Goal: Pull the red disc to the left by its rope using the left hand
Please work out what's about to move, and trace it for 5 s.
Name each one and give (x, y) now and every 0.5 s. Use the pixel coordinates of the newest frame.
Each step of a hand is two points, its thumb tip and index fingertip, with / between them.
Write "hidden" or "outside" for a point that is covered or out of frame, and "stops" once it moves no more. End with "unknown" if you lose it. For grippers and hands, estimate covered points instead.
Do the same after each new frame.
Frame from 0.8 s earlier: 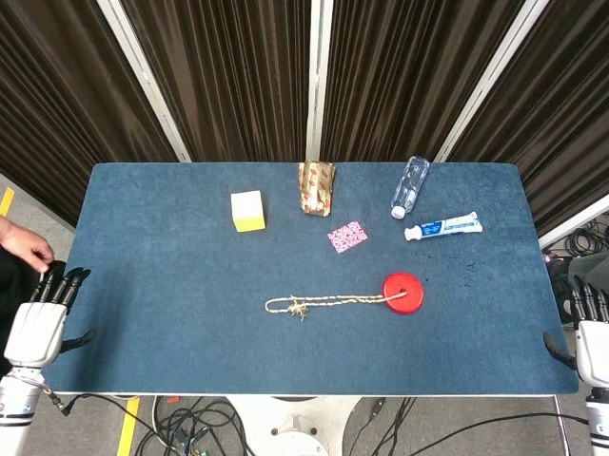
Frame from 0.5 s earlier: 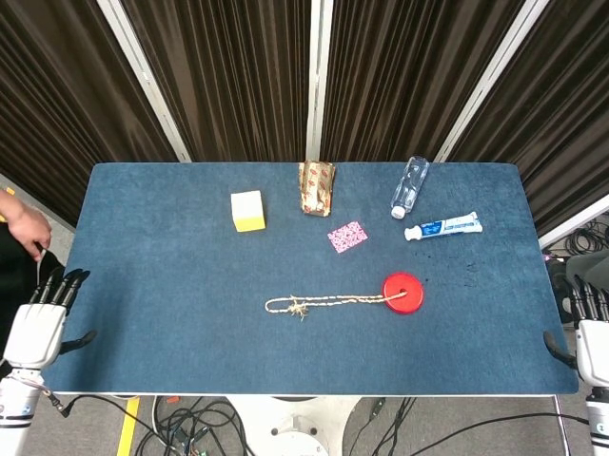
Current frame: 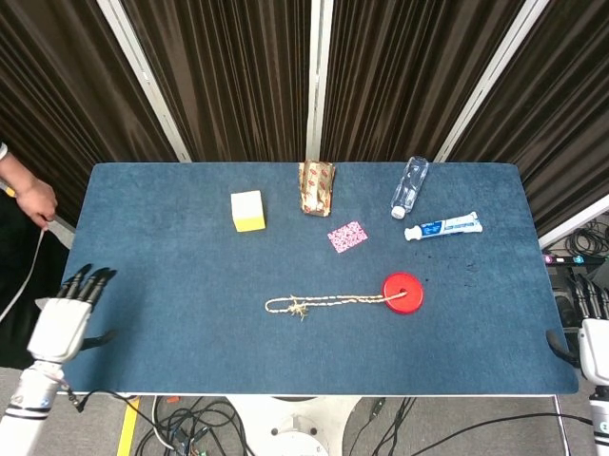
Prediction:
red disc: (402, 293) (402, 293) (402, 293) (402, 293) (402, 293) (402, 293) (402, 293) (402, 293) (351, 293) (254, 289) (197, 286)
beige knotted rope: (327, 302) (327, 302) (327, 302) (327, 302) (330, 303) (332, 302) (331, 302) (327, 299) (268, 287) (167, 275) (113, 267)
left robot hand: (114, 333)/(116, 271) (213, 328)/(232, 273) (274, 327)/(300, 276) (293, 326)/(318, 282) (300, 322)/(321, 288) (301, 315)/(313, 296) (298, 312)/(305, 300) (285, 308)/(291, 295) (214, 290)/(218, 276) (107, 275)/(107, 260) (61, 262)/(57, 247)
right robot hand: (548, 331)/(569, 277) (565, 336)/(585, 278) outside outside outside outside outside outside outside (570, 334)/(591, 276) (565, 330)/(588, 275)

